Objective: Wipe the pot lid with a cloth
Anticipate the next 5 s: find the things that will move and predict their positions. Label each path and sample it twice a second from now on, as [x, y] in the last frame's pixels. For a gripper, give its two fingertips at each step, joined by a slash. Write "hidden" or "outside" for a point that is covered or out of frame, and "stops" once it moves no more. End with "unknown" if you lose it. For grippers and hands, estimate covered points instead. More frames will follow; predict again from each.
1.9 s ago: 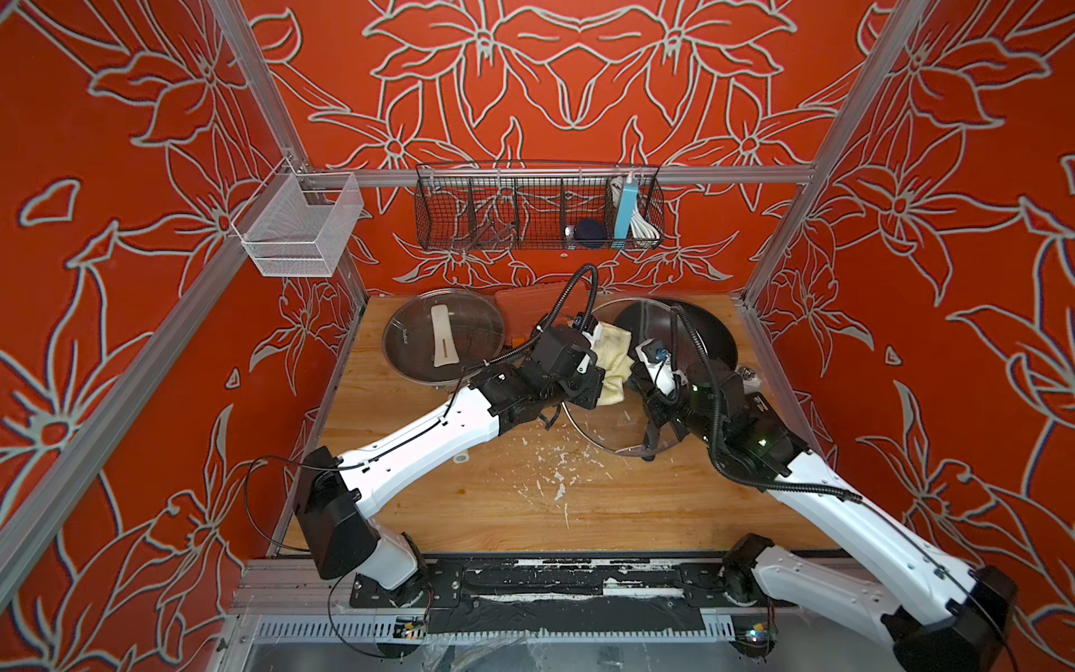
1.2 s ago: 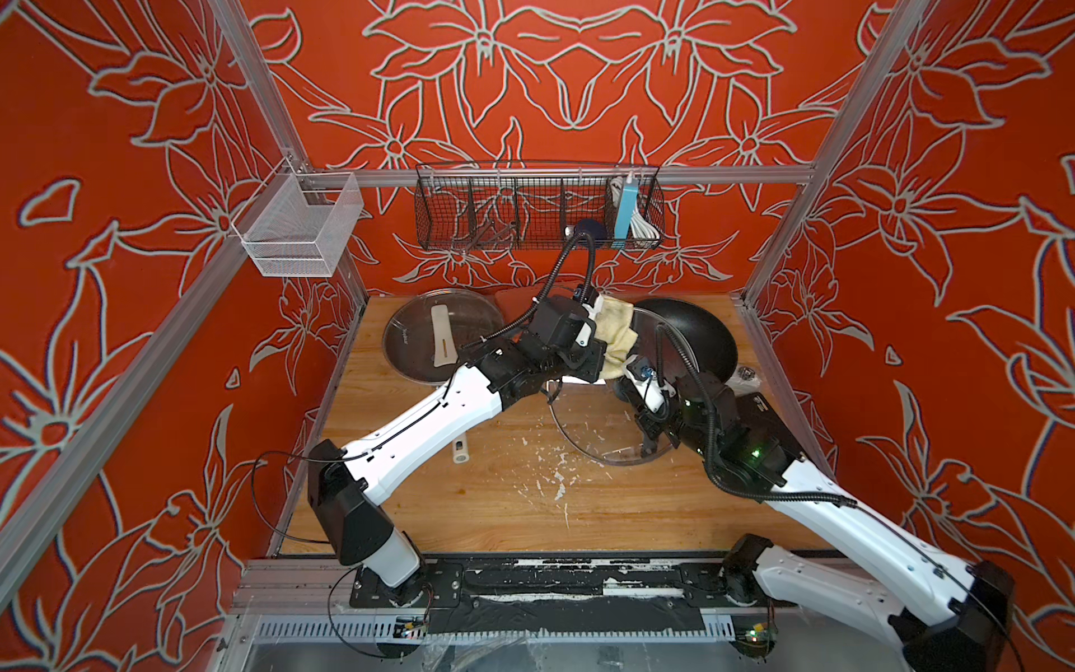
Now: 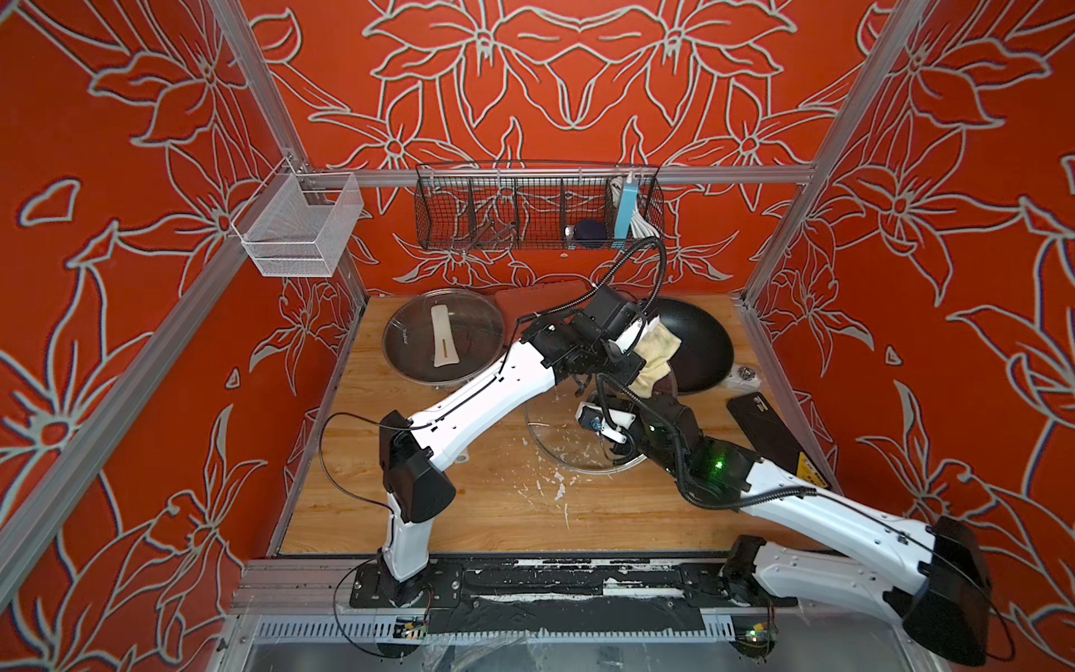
glass pot lid with black handle: [600, 398] [607, 383] [618, 370] [630, 355] [641, 342] [637, 349] [627, 361] [604, 383] [598, 388] [605, 381] [629, 365]
yellow cloth: [652, 354] [629, 343] [593, 334] [588, 355] [604, 373] [592, 357] [584, 337] [596, 317] [623, 334] [622, 341] [594, 350]
left gripper: [647, 360]/[645, 353] [626, 352]/[623, 345] [593, 344]/[589, 337] [586, 365]/[583, 358] [602, 383]/[599, 377] [591, 368]/[587, 362] [582, 349]/[579, 342] [596, 329]/[593, 322] [622, 343]/[618, 336] [620, 351]/[616, 345] [592, 364]/[589, 357]
right gripper: [590, 410]/[596, 402] [596, 398]/[604, 391] [609, 380]/[618, 374] [623, 363]/[632, 357] [634, 351]/[642, 344] [629, 358]/[637, 351] [619, 369]/[627, 362] [598, 393]/[606, 385] [590, 399]/[599, 391] [596, 393]/[605, 386] [620, 375]/[629, 368]

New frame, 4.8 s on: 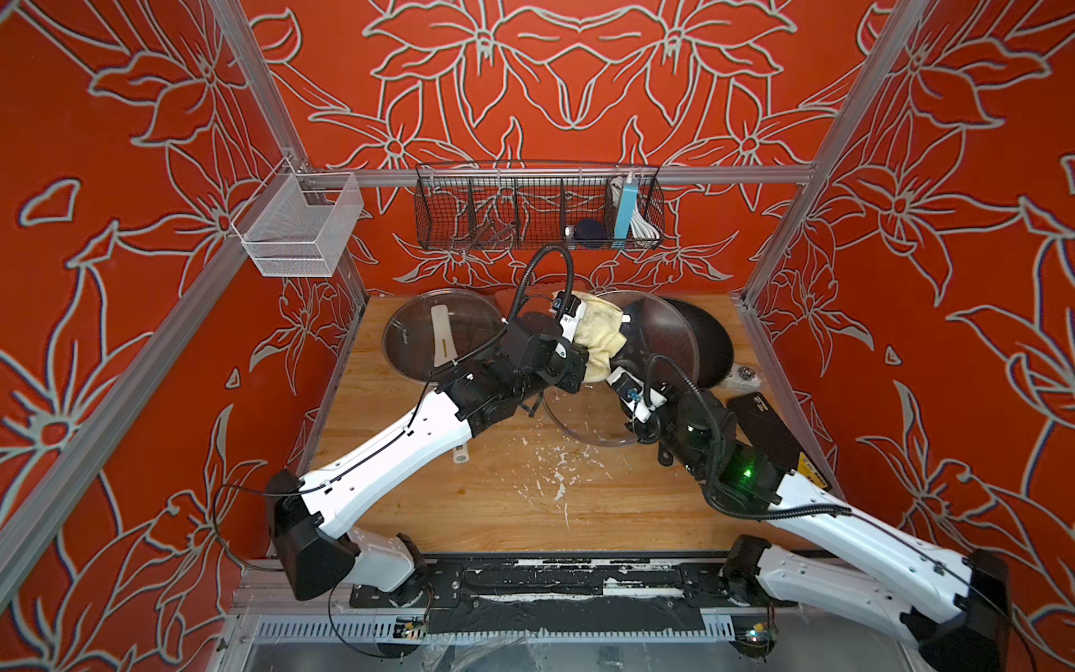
glass pot lid with black handle: [620, 368] [642, 360] [648, 357] [630, 369] [607, 386] [600, 390] [621, 372] [664, 349] [696, 342] [695, 357] [696, 356]
yellow cloth: [596, 334] [590, 375] [602, 378] [598, 343] [611, 323] [643, 342] [591, 335] [565, 358] [569, 385] [573, 405] [571, 437]
left gripper: [595, 349]/[591, 343] [588, 385]/[584, 378] [600, 388]/[597, 381] [596, 354]/[593, 347] [609, 334]/[606, 327] [638, 350]/[635, 344] [591, 348]/[587, 342] [567, 371]/[562, 366] [569, 397]/[564, 392] [572, 416]/[568, 410] [572, 444]/[568, 437]
right gripper: [611, 380]/[620, 373] [633, 368]/[642, 361] [636, 367]/[645, 361] [619, 379]/[627, 372] [599, 397]/[607, 390] [592, 402]/[600, 394] [611, 382]/[619, 375] [653, 359]/[662, 353] [684, 350]/[694, 347] stops

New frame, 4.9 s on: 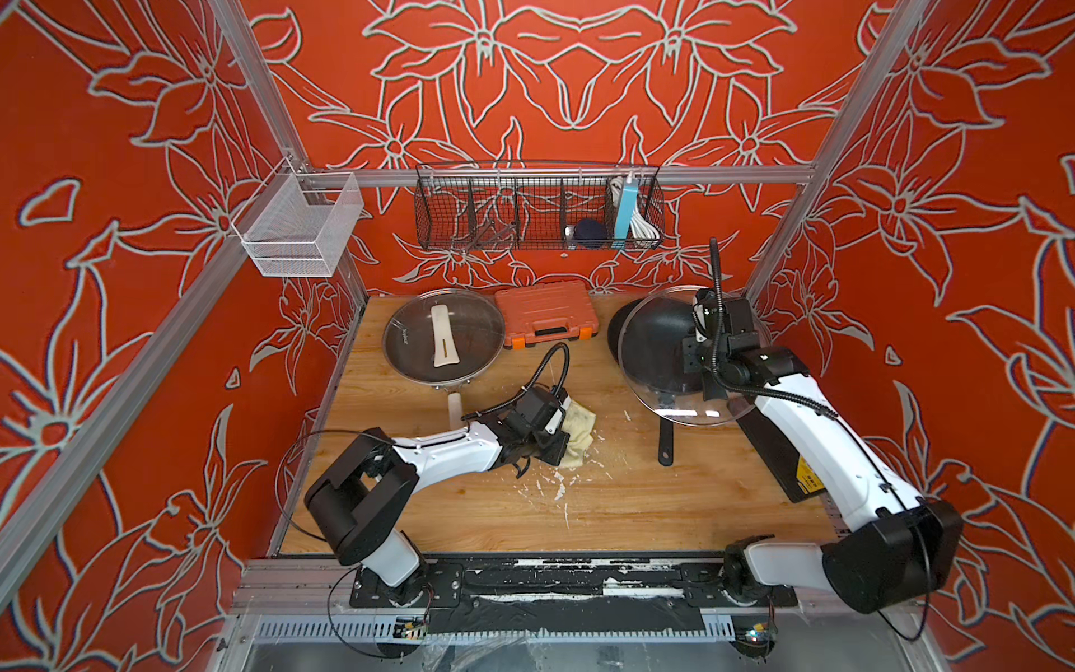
glass pot lid with black handle: [695, 356] [692, 353] [677, 343] [672, 338] stops
left gripper: [571, 440]/[568, 433] [576, 445]/[566, 434] [586, 433]/[556, 412] [580, 449]/[548, 413] [578, 446]/[548, 413] [578, 444]/[548, 411] [577, 442]/[547, 410] [576, 443]/[546, 411] [570, 435]/[539, 406] [546, 402]/[512, 384] [496, 375]/[461, 371]
right gripper: [684, 354]/[694, 353] [683, 349]/[693, 347] [675, 336]/[685, 336] [665, 328]/[675, 328] [665, 329]/[675, 329] [665, 334]/[678, 334] [661, 336]/[683, 336] [660, 336]/[689, 336] [660, 335]/[689, 336] [665, 333]/[693, 334] [679, 358]/[711, 356]

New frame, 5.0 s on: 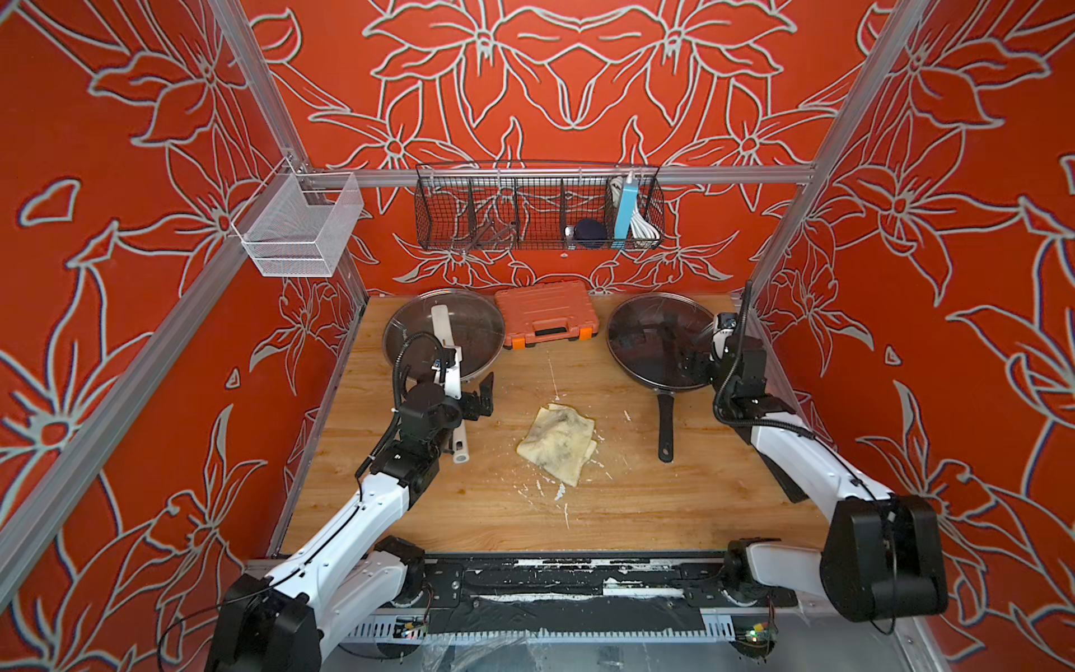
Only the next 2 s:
left gripper: [492, 373]/[457, 370] [447, 391]/[412, 388] [445, 391]/[412, 388] [455, 396]/[422, 393] [457, 396]/[423, 393]
right gripper: [680, 360]/[712, 358] [689, 373]/[722, 373] [694, 390]/[727, 390] [685, 400]/[719, 400] [682, 391]/[716, 391]

